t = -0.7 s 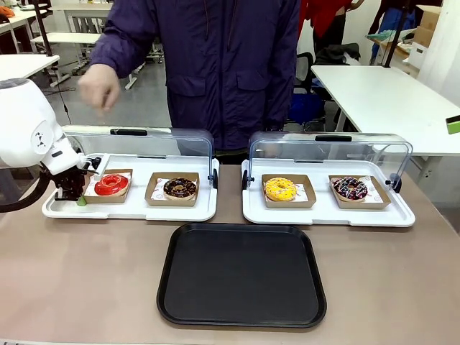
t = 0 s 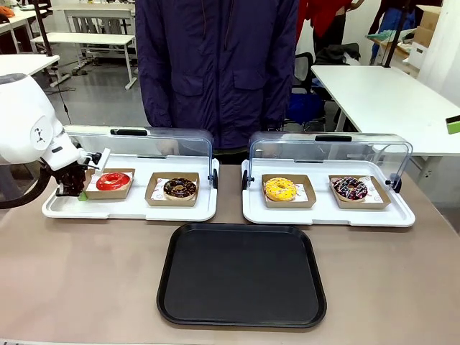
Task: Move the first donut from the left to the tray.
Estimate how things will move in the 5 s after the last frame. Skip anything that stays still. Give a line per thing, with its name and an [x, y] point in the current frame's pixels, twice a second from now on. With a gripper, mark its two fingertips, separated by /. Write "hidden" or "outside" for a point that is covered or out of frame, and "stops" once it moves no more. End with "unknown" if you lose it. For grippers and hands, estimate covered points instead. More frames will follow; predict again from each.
red donut in cardboard box: [110, 183] [128, 185] [145, 187] [161, 192] [173, 189] [214, 217] [237, 239] [244, 258] [245, 272] stops
robot's left gripper: [83, 198]/[83, 198] [94, 185]/[94, 184] [115, 205]/[115, 205] [133, 211]/[133, 210] [138, 209]/[138, 208] [187, 233]/[187, 233] [210, 264]/[210, 263] [218, 284]/[218, 284] [219, 301]/[219, 300] [217, 310]/[220, 291] [217, 302]/[220, 279]

